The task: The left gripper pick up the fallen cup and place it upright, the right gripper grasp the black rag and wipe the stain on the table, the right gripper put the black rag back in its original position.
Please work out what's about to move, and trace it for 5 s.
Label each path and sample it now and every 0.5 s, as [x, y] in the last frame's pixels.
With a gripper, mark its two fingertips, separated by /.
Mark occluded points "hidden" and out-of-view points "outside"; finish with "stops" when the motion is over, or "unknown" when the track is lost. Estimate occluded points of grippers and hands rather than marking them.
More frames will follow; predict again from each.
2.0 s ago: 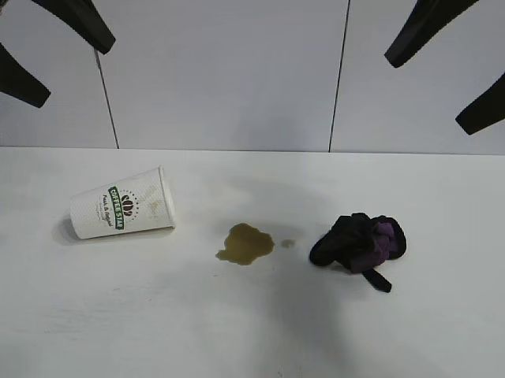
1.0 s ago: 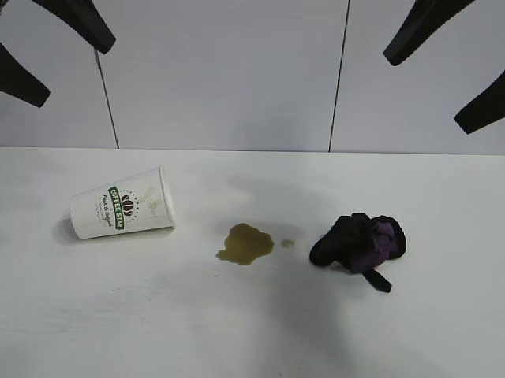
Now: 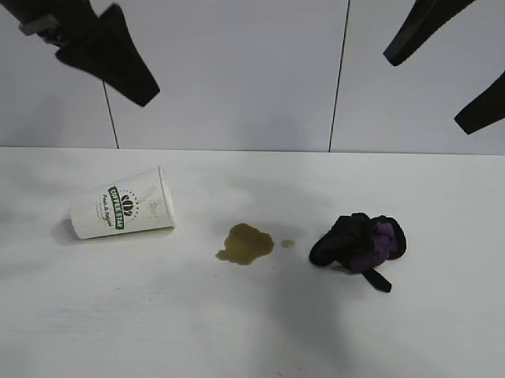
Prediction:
white paper coffee cup: [124, 205] [124, 205] [124, 205] [124, 205] [125, 203] [136, 186] [134, 93] [130, 126] [125, 170] [130, 202] [137, 215]
robot's left gripper: [129, 86]/[142, 107] [130, 131]/[124, 175] [137, 159]/[134, 199] [151, 180]/[148, 218] [160, 189]/[159, 225] [167, 169]/[173, 196] [154, 68]/[168, 76] [99, 62]/[101, 70] [130, 134]/[135, 155] [145, 185]/[146, 215] [147, 182]/[150, 209]

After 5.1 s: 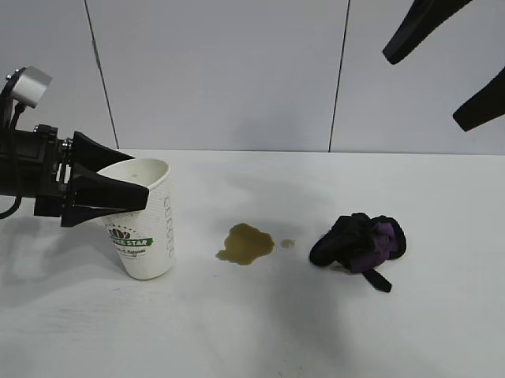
robot's left gripper: [147, 182]/[150, 209] [142, 202]/[142, 234] [81, 229]/[83, 263] outside outside stops
robot's right gripper: [404, 78]/[449, 118] [404, 78]/[449, 118] [404, 78]/[449, 118] [404, 78]/[449, 117] [404, 78]/[448, 117] [404, 78]/[449, 118] [408, 83]/[453, 121] [411, 86]/[455, 121] [440, 144]/[487, 159] [369, 210]/[412, 217] [364, 232]/[405, 238]

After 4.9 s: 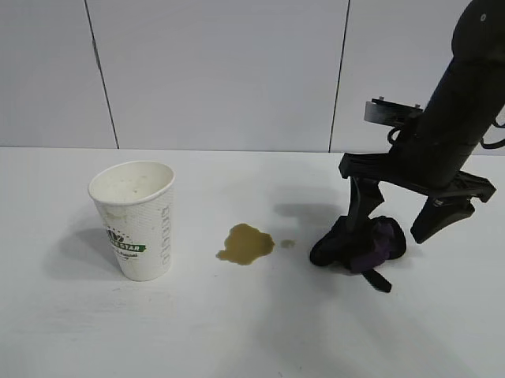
black and purple rag: [360, 245] [361, 246] [364, 248] [362, 231] [283, 199] [217, 226] [218, 234] [221, 240] [228, 243] [262, 240] [307, 226]
robot's right gripper: [366, 234]/[406, 240] [360, 233]/[401, 240] [377, 244]/[382, 245] [373, 219]/[375, 220] [296, 183]/[298, 184] [225, 208]/[227, 208] [224, 213]/[226, 213] [236, 235]/[238, 236] [236, 238]/[238, 239] [282, 244]/[284, 245] [329, 217]/[331, 217]

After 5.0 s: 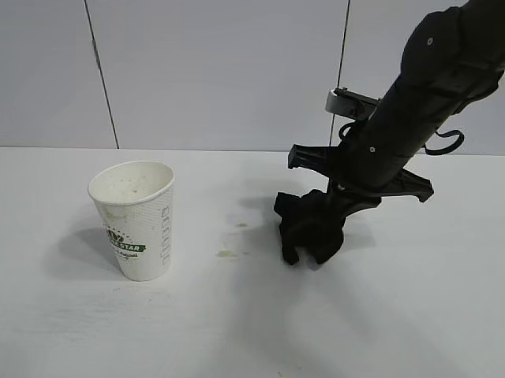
black and purple rag: [311, 225] [252, 241] [221, 245] [228, 223] [256, 230] [316, 236] [312, 233] [268, 235] [249, 229] [245, 222] [275, 227]
robot's right gripper: [328, 218]/[330, 218] [252, 233]/[254, 234] [229, 239]/[231, 239] [229, 202]/[231, 203] [271, 218]/[273, 218] [337, 222]/[339, 222] [386, 215]/[388, 215] [255, 226]/[257, 226] [238, 213]/[239, 214] [237, 213]/[239, 214] [248, 206]/[250, 207]

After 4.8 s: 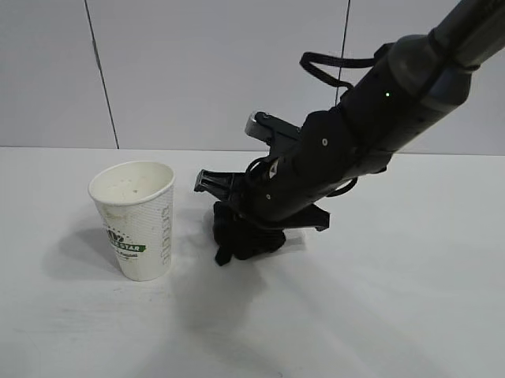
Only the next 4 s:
black and purple rag: [246, 230] [318, 222] [365, 236] [361, 244] stops
robot's right gripper: [237, 223]/[239, 223] [330, 201]/[331, 201] [371, 217]/[377, 216] [353, 213]/[400, 211] outside outside stops

